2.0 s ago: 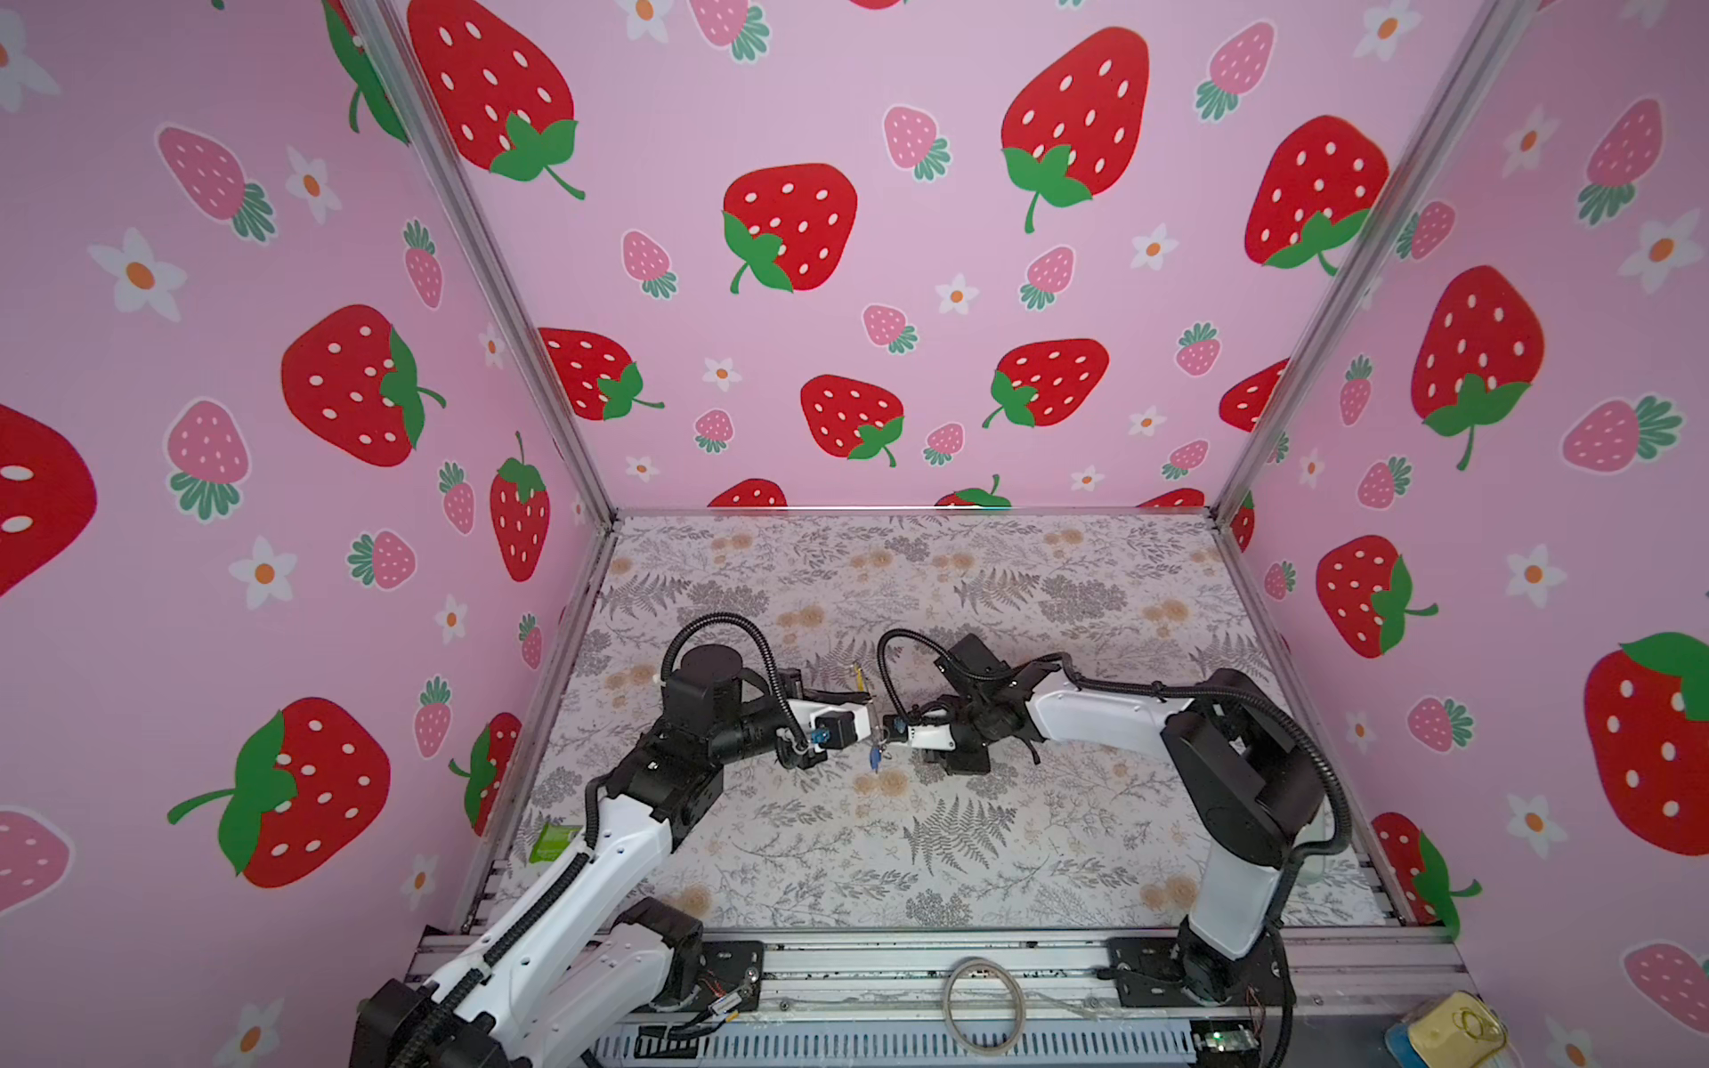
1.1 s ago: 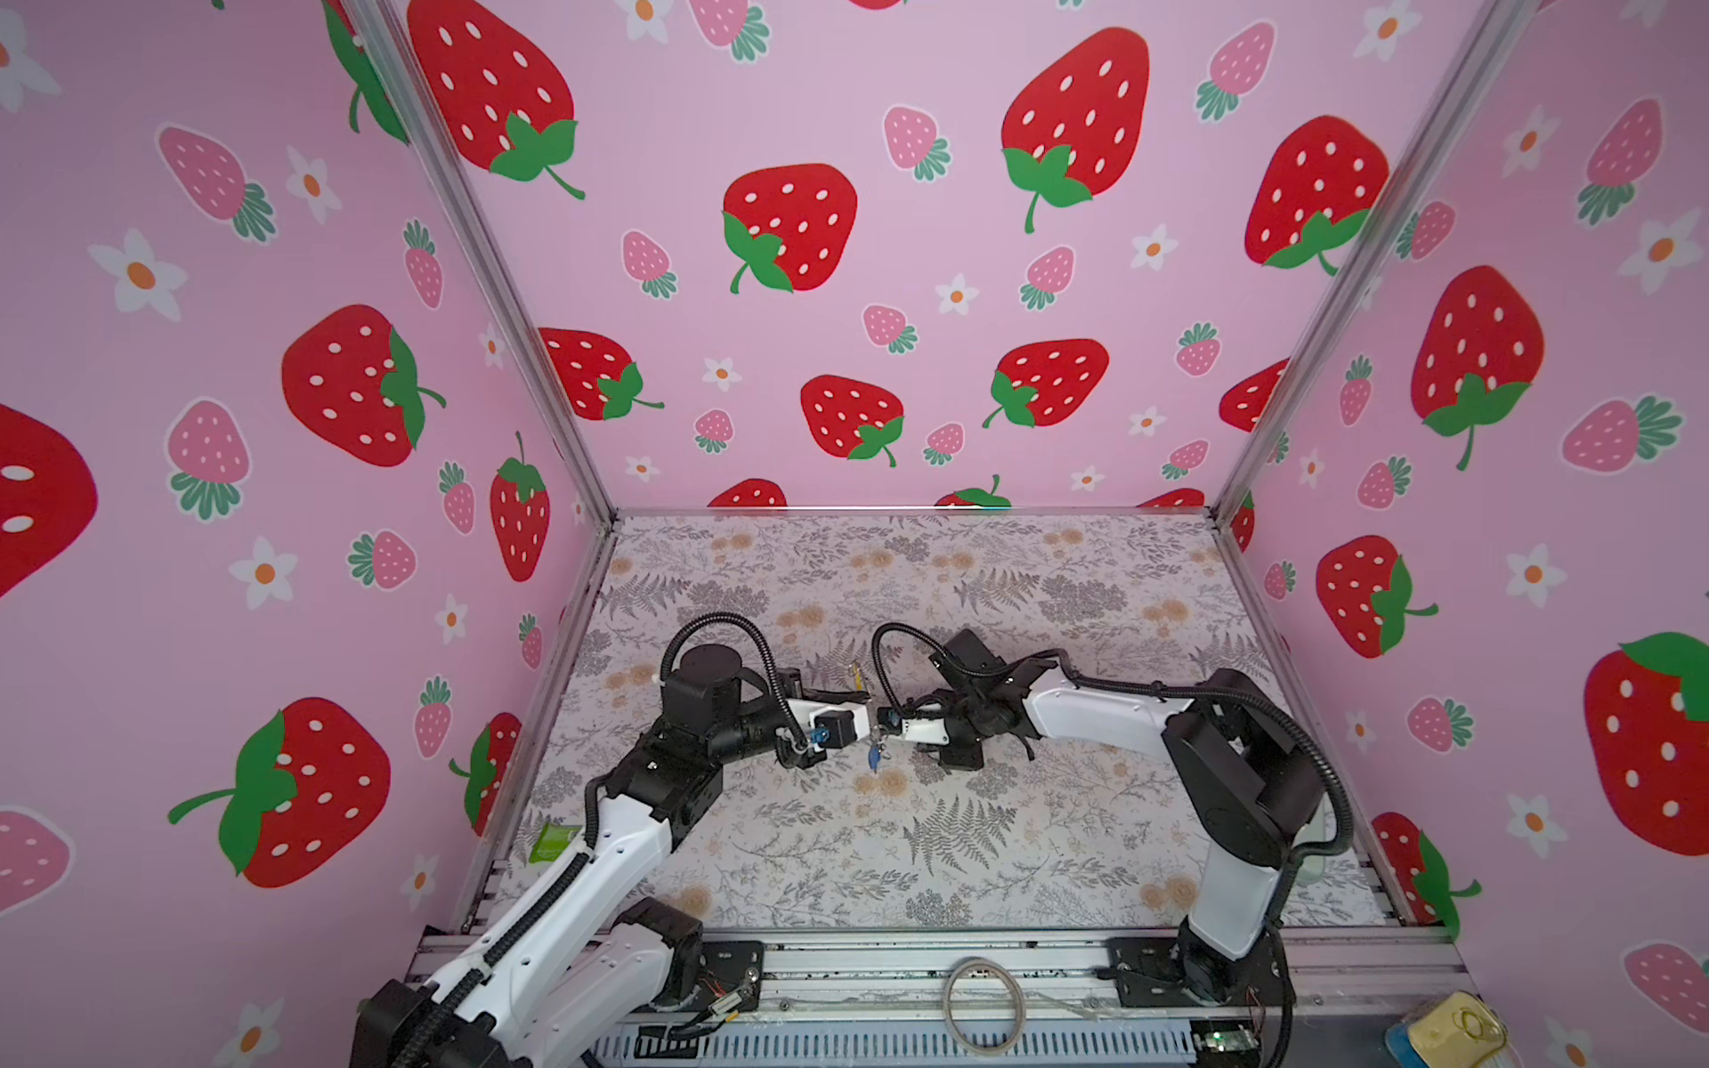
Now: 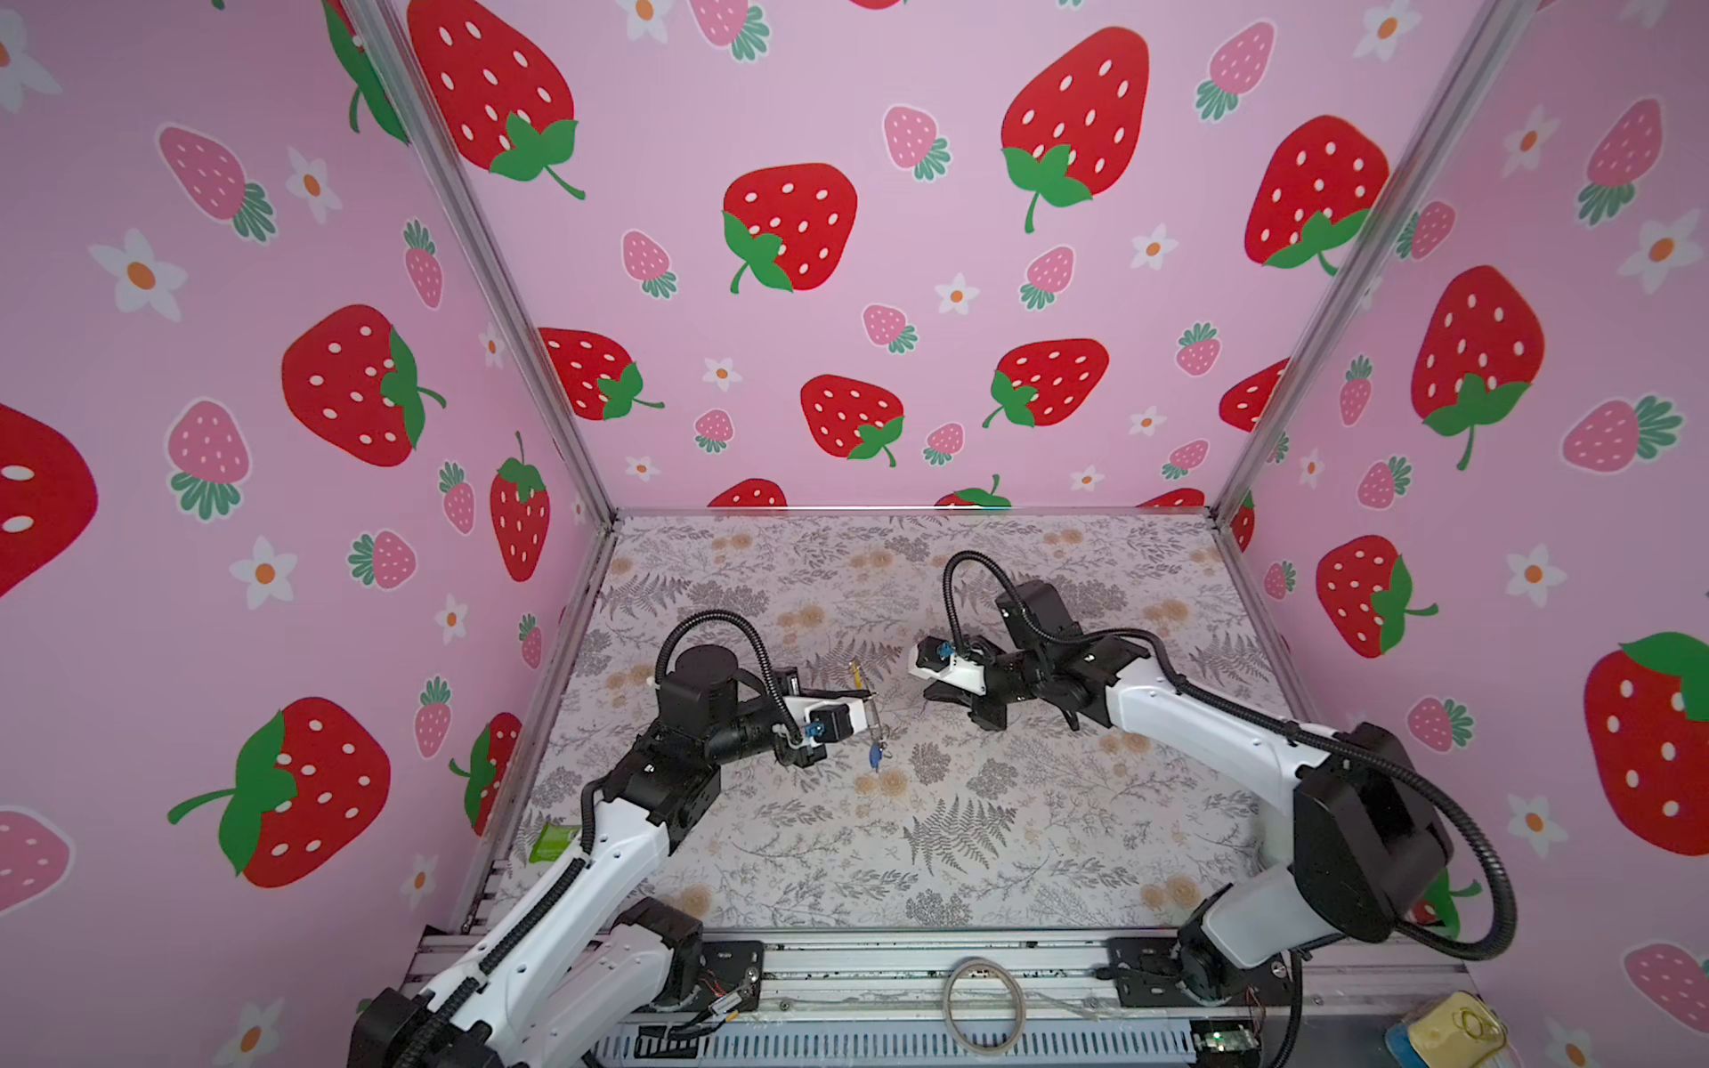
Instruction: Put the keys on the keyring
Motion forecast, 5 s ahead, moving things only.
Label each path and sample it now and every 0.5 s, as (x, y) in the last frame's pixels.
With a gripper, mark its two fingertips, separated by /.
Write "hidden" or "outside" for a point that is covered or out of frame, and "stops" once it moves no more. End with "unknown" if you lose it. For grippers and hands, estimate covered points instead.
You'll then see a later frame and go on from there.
metal keyring with yellow sleeve: (871, 702) (884, 713) (889, 706) (898, 711) (910, 720) (913, 719) (911, 720) (917, 716) stops
key with blue tag: (876, 756) (889, 766) (888, 757) (894, 763) (902, 769) (903, 765) (901, 774) (909, 768) stops
robot's left gripper: (866, 694)/(866, 694) (880, 705)/(880, 705) (886, 699)/(886, 699) (897, 702)/(897, 702) (904, 710)/(904, 710) stops
robot's right gripper: (927, 695)/(927, 695) (929, 660)/(929, 660) (935, 677)/(935, 677) (927, 689)/(927, 689) (921, 698)/(921, 698) stops

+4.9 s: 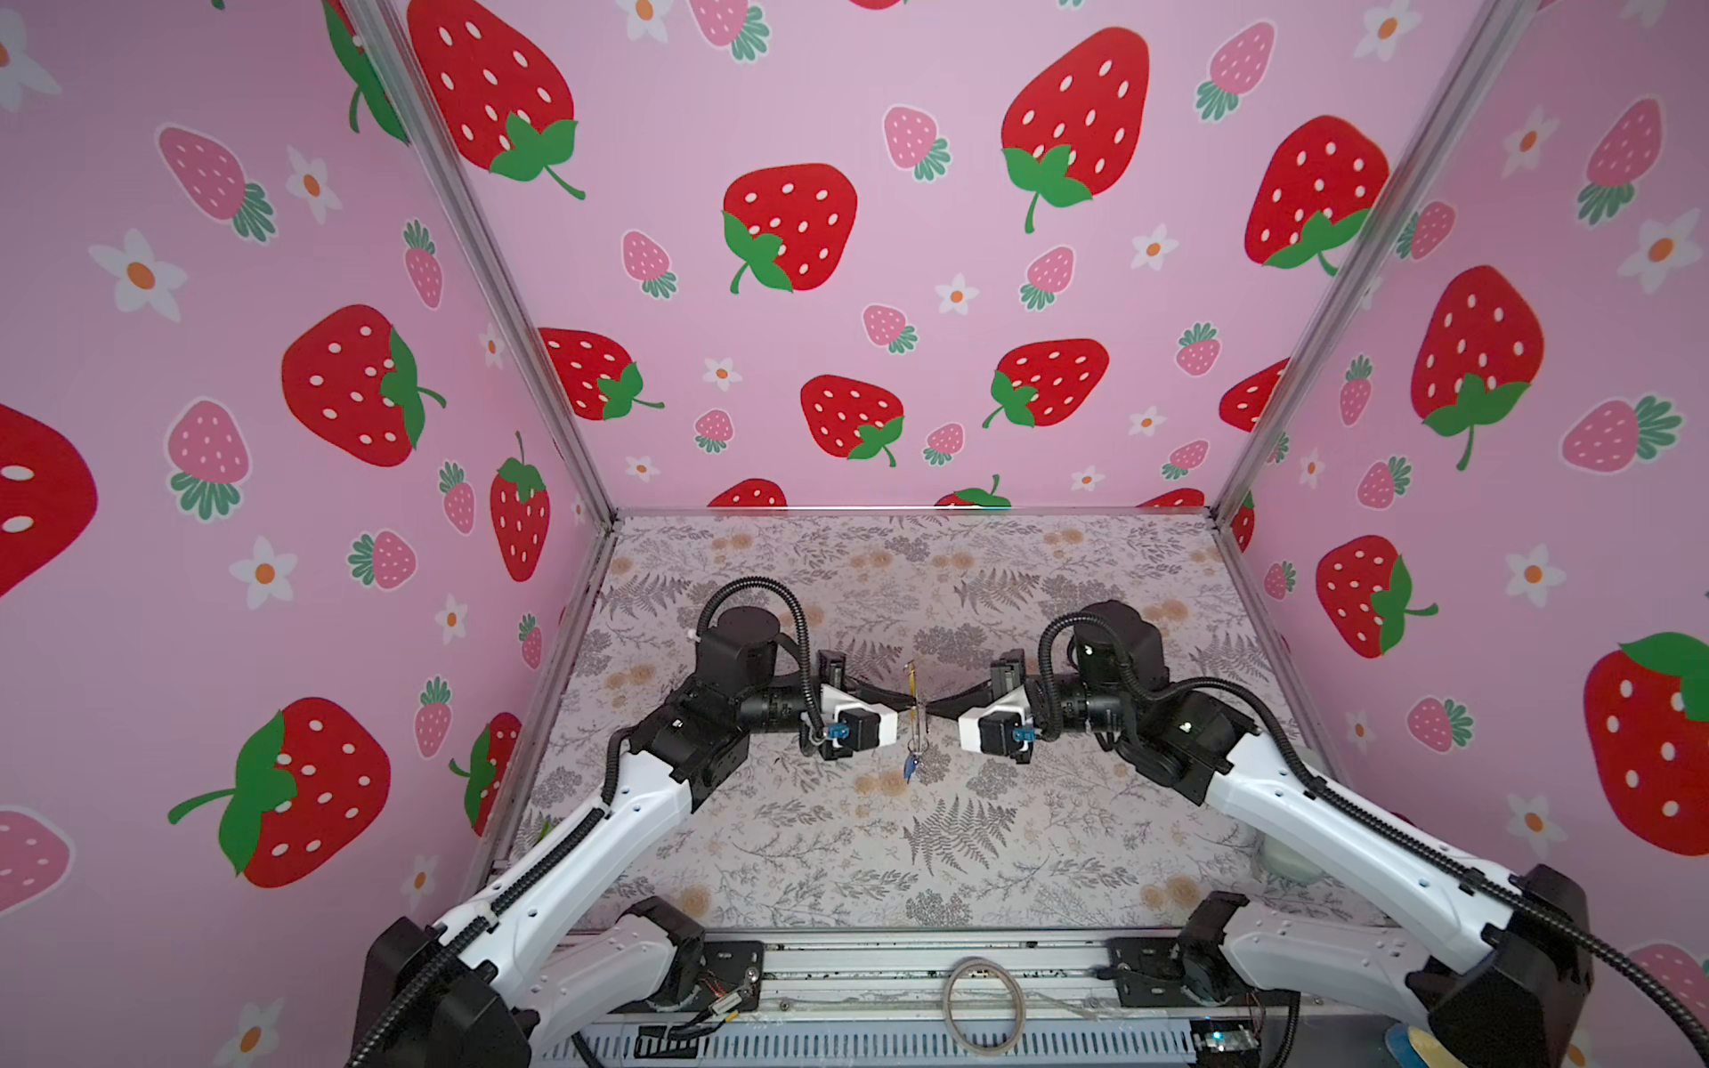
metal keyring with yellow sleeve: (919, 708) (920, 700) (922, 693) (924, 686) (924, 671) (925, 662) (927, 653) (929, 647) (929, 627) (932, 641) (935, 646)
key with blue tag: (911, 764) (913, 757) (916, 751) (919, 745) (919, 729) (918, 721) (916, 712) (918, 709) (913, 694) (924, 710) (927, 710)
key with white tag: (927, 716) (928, 706) (930, 696) (932, 686) (932, 673) (932, 665) (932, 659) (933, 655) (948, 630) stops
robot's left gripper: (912, 700)/(912, 700) (912, 696)/(912, 696) (914, 692)/(914, 692) (920, 674)/(920, 674) (920, 658)/(920, 658) (921, 650)/(921, 650) (923, 641)/(923, 641) (923, 641)/(923, 641) (925, 627)/(925, 627) (925, 632)/(925, 632) (932, 639)/(932, 639)
robot's right gripper: (928, 708)/(928, 708) (928, 703)/(928, 703) (930, 695)/(930, 695) (937, 677)/(937, 677) (937, 662)/(937, 662) (936, 658)/(936, 658) (935, 652)/(935, 652) (933, 652)/(933, 652) (932, 671)/(936, 657) (960, 646)/(972, 614) (953, 631)/(958, 610)

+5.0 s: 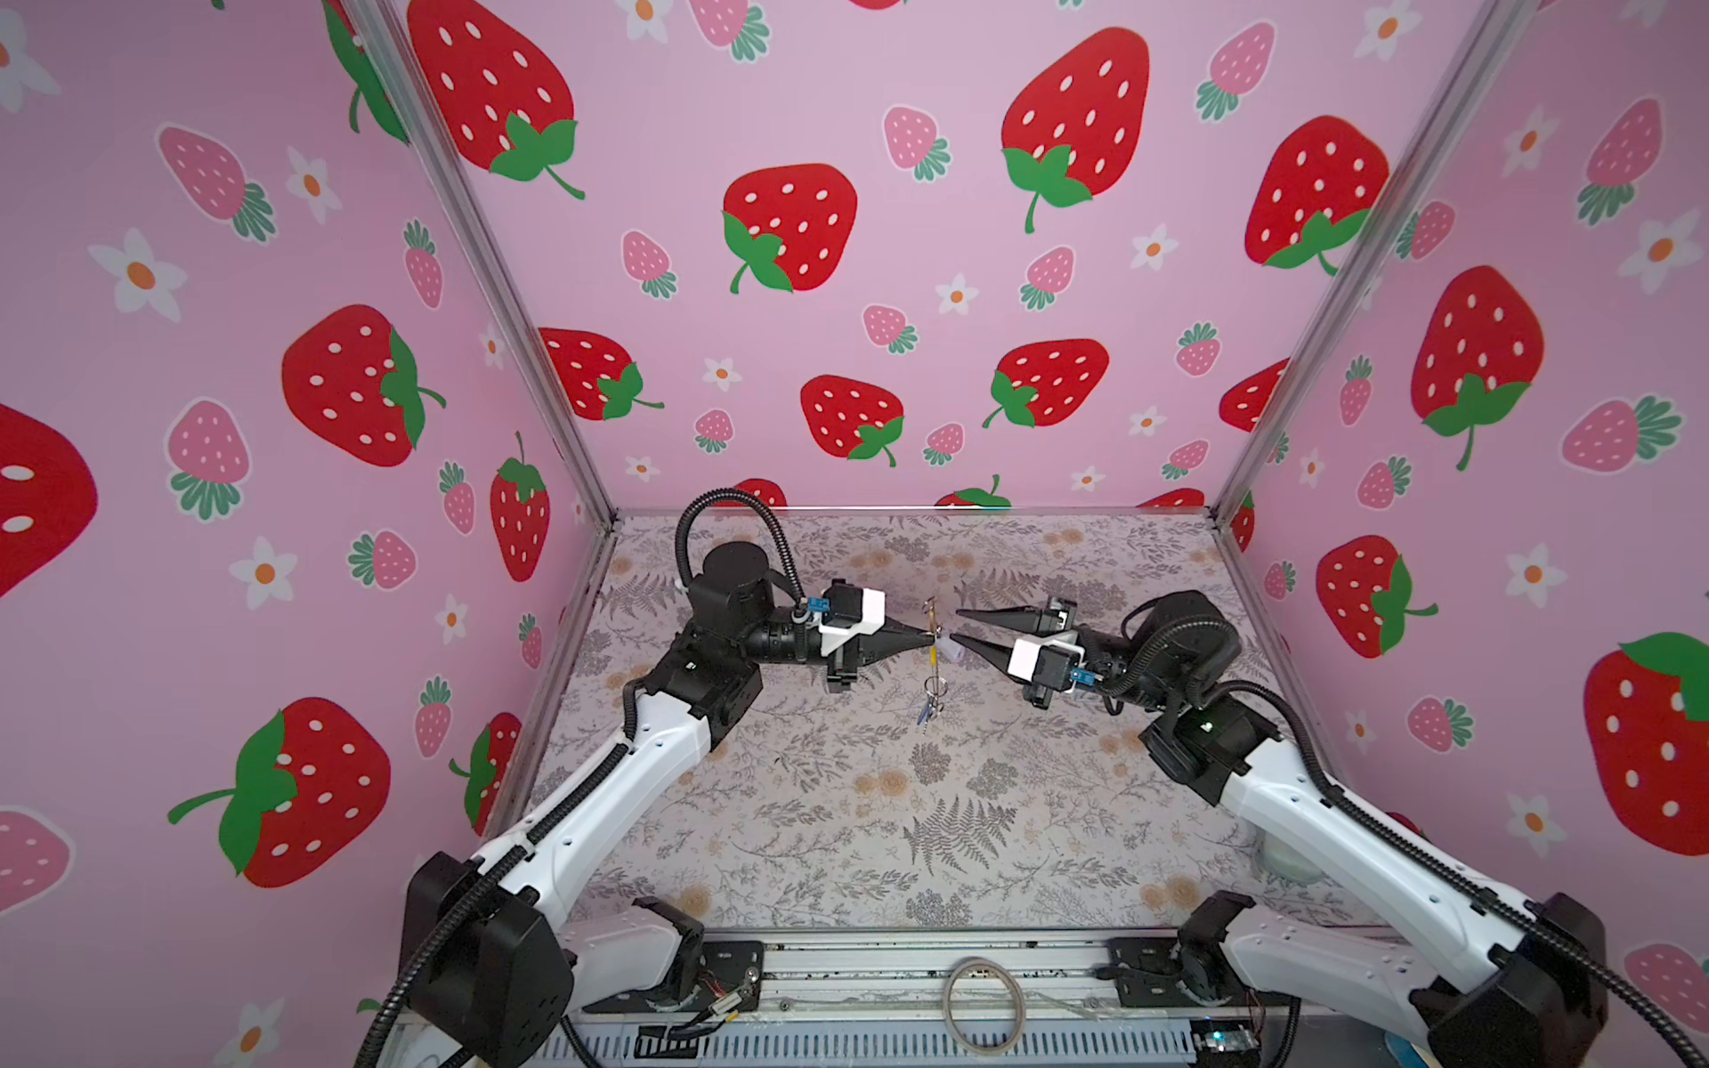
key with blue tag: (927, 710) (927, 692) (932, 694) (934, 696) (935, 695) (932, 688) (934, 678) stops
key with white tag: (940, 641) (937, 676) (945, 681) (948, 683) (946, 681) (943, 677) (945, 667) stops
robot's left gripper: (932, 639)/(932, 639) (938, 630)/(938, 630) (938, 626)/(938, 626) (934, 631)/(934, 633) (915, 612)/(918, 635) (925, 620)/(928, 633) (928, 613)/(931, 623) (932, 608)/(934, 613) stops

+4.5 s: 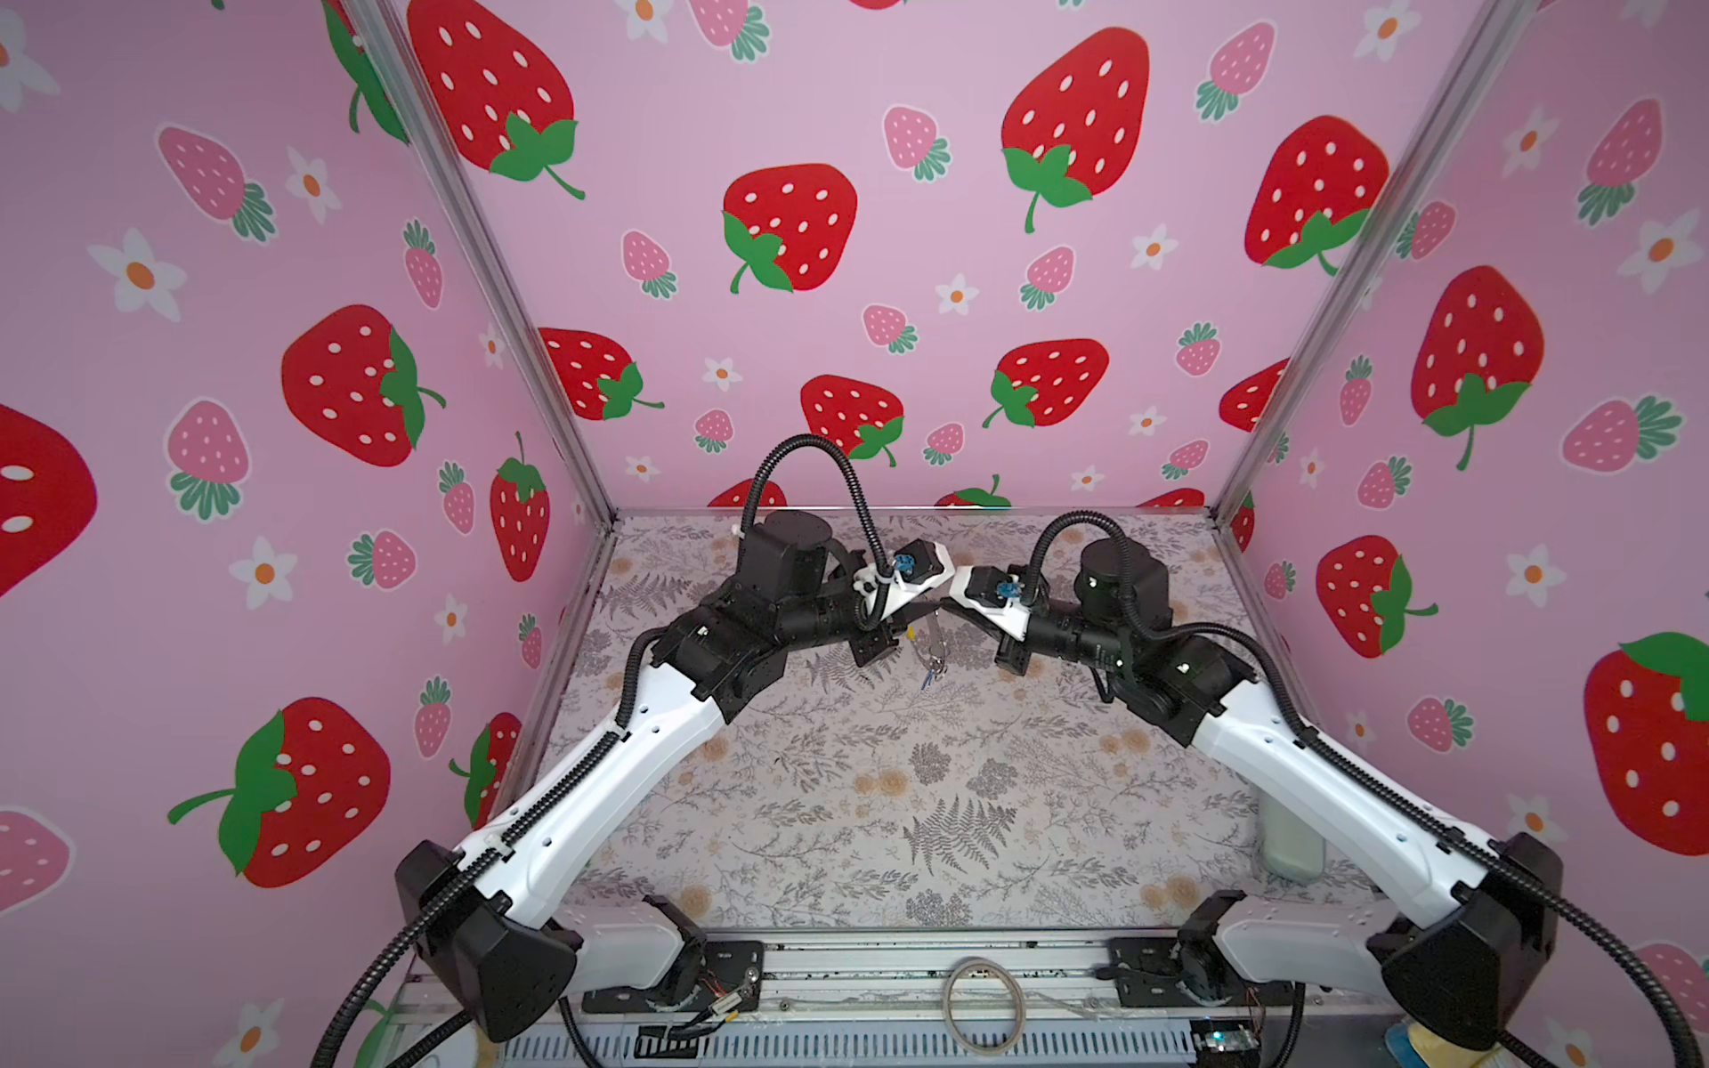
metal keyring with yellow sleeve: (929, 633) (933, 629) (936, 626) (940, 625) (943, 626) (947, 627) (944, 627) (937, 625) (948, 619) (948, 601) (952, 618)
robot's right gripper: (943, 602)/(943, 602) (944, 598)/(944, 598) (945, 596)/(948, 589) (961, 615)/(973, 590) (951, 615)/(962, 588) (952, 608)/(956, 598) (956, 604)/(956, 602) (953, 602)/(953, 601) (952, 596)/(955, 590) (980, 589)/(990, 568) (968, 601)/(972, 589)

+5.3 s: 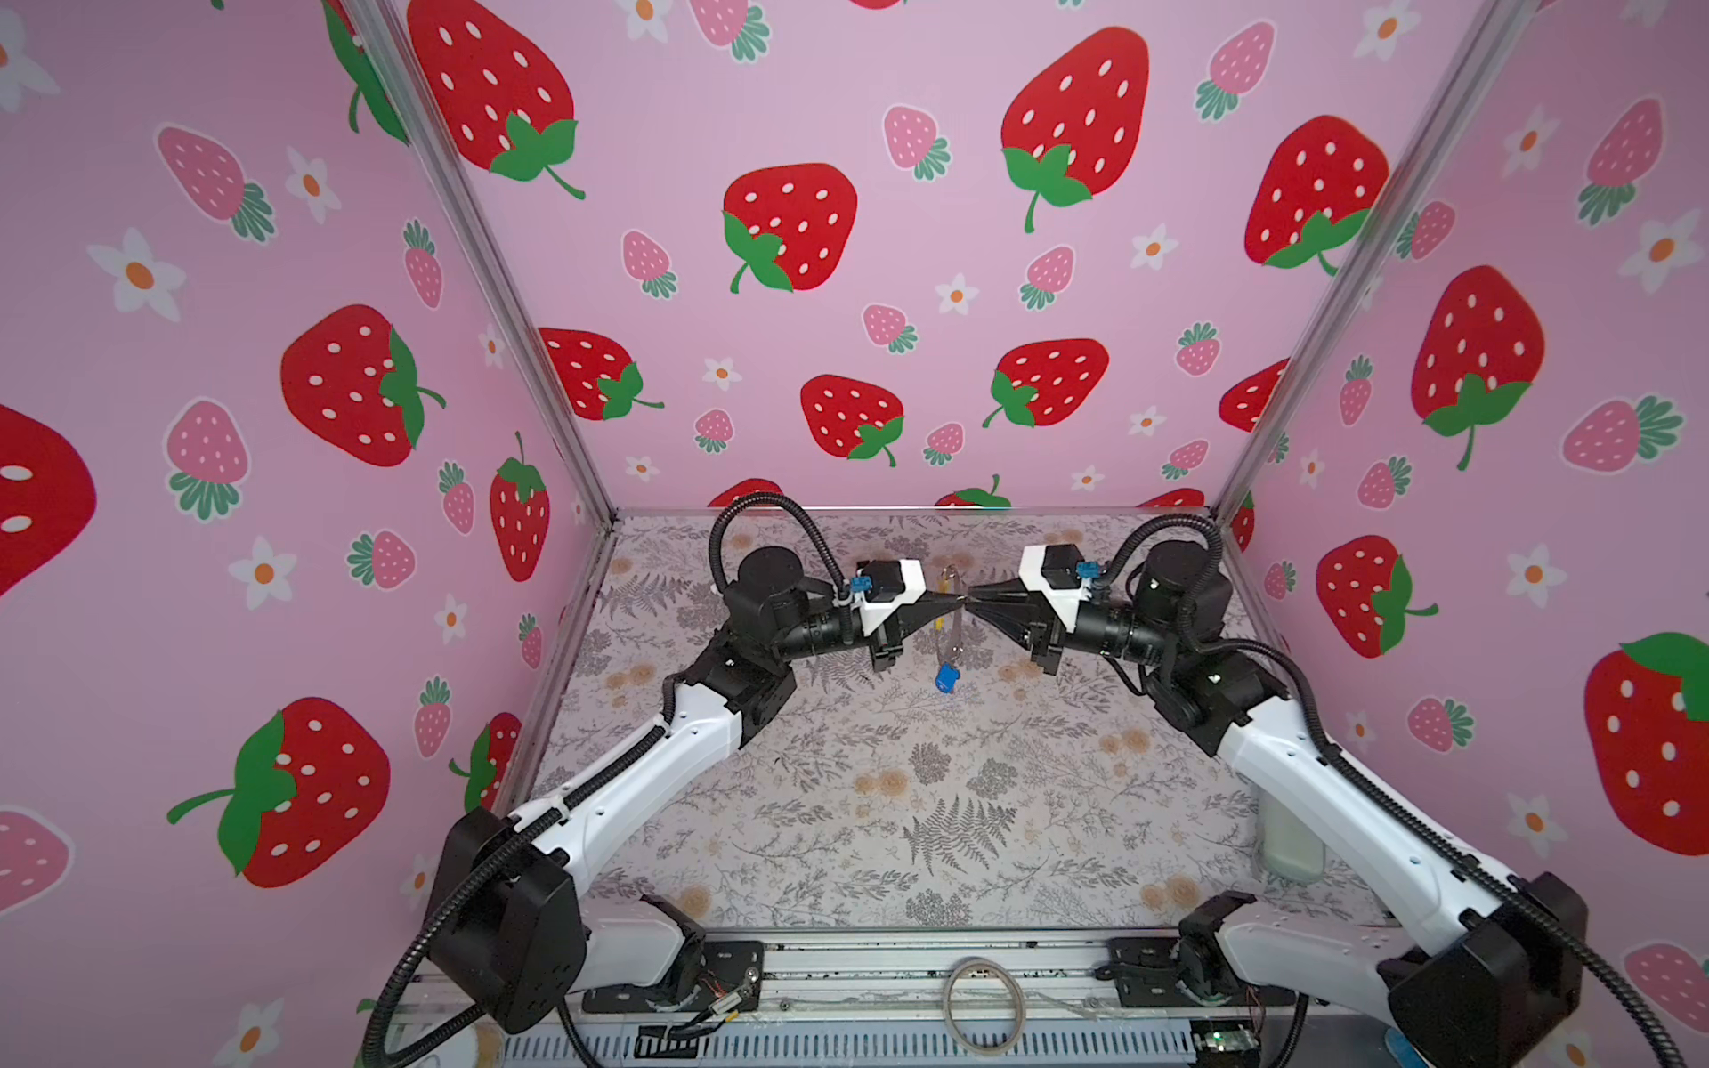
metal keyring with yellow sleeve: (951, 617) (951, 624) (949, 628) (942, 618) (935, 609) (935, 606) (935, 603) (935, 602) (936, 593) stops
key with blue tag: (945, 678) (956, 680) (961, 679) (947, 669) (932, 659) (932, 658) (932, 657) (932, 655) (933, 648) stops
key with white tag: (956, 654) (962, 657) (964, 658) (951, 649) (937, 641) (937, 638) (937, 635) (938, 634) (939, 627) stops
robot's left gripper: (961, 601)/(961, 601) (960, 601)/(960, 601) (949, 584)/(954, 608) (946, 580)/(951, 600) (941, 573)/(947, 590) (938, 569)/(946, 588) (935, 563)/(941, 578) (940, 576)/(941, 578) (938, 571)/(938, 571) stops

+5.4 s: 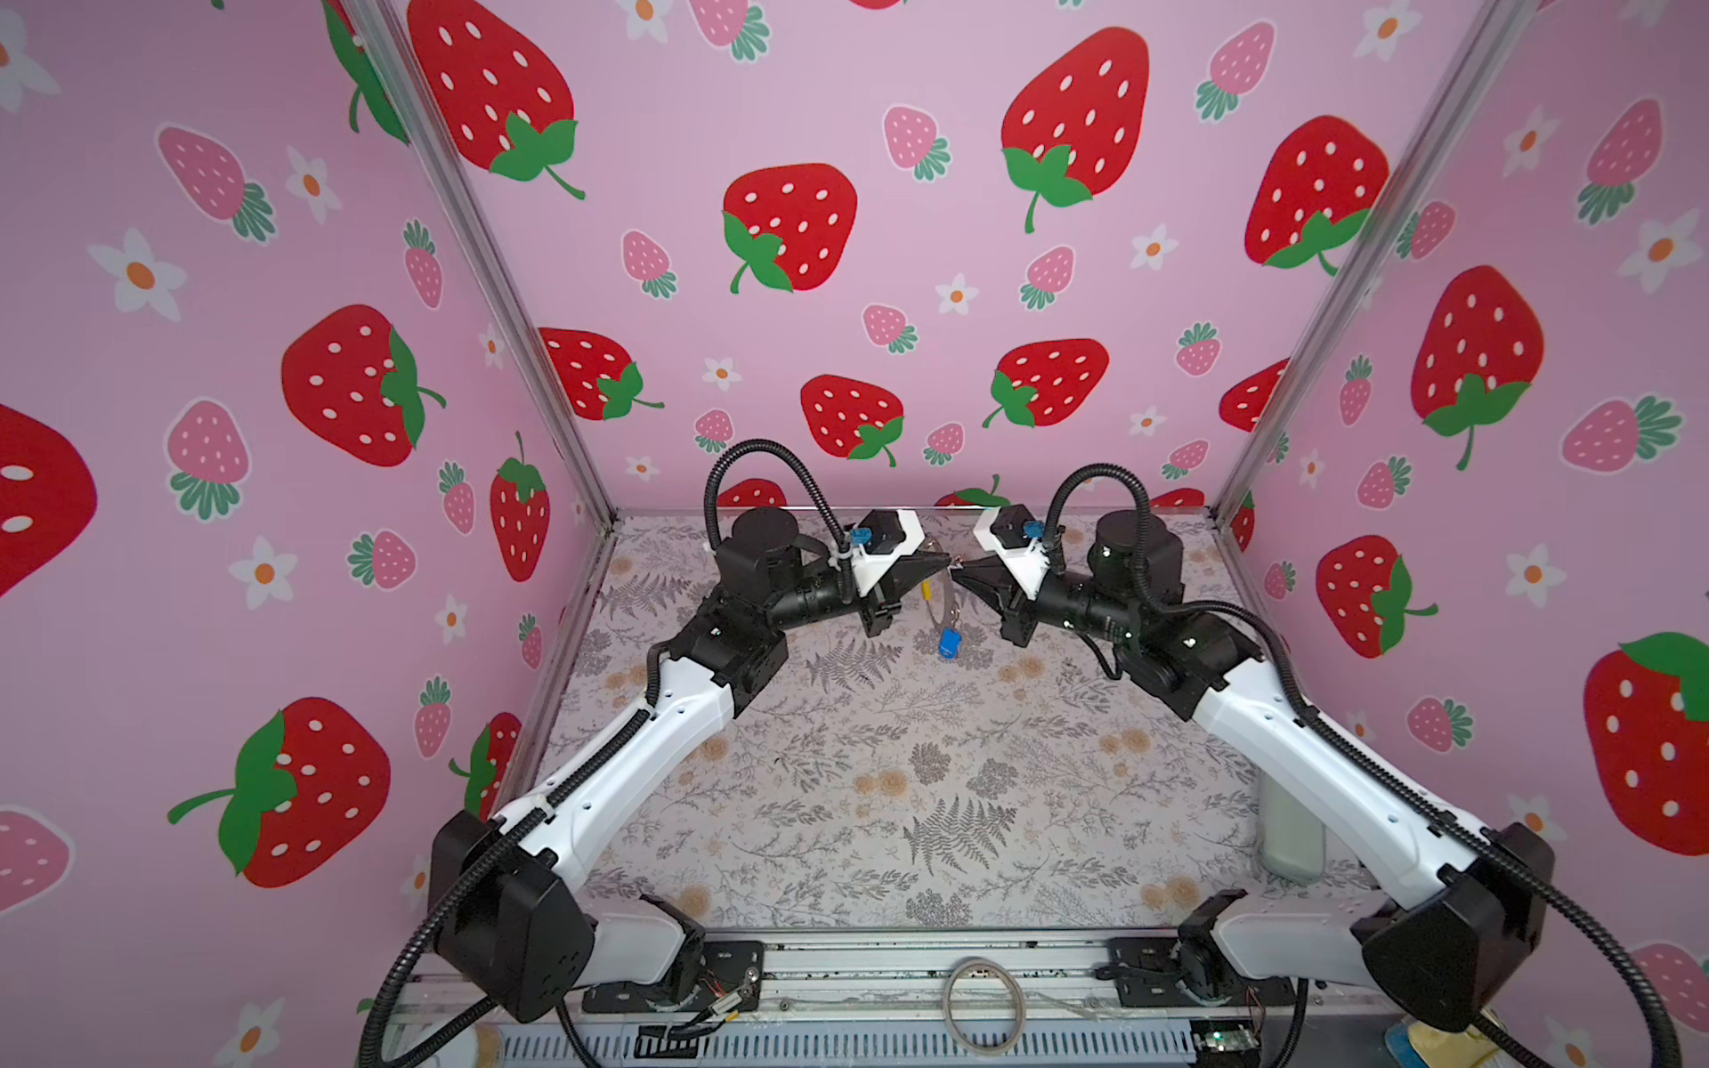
robot's left gripper: (948, 559)/(948, 559) (951, 548)/(951, 548) (959, 544)/(959, 544) (953, 544)/(953, 544) (964, 566)/(964, 566) (966, 571)/(966, 571) (964, 564)/(968, 577) (957, 563)/(960, 583) (958, 579)/(960, 597) (958, 586)/(958, 586) (967, 572)/(967, 572)
robot's right gripper: (953, 570)/(954, 569) (950, 569)/(951, 568) (949, 571)/(952, 568) (993, 572)/(1007, 551) (972, 578)/(977, 565) (968, 579)/(971, 570) (970, 578)/(970, 578) (972, 578)/(972, 578) (962, 590)/(962, 590) (960, 590)/(960, 590) (972, 595)/(981, 577)

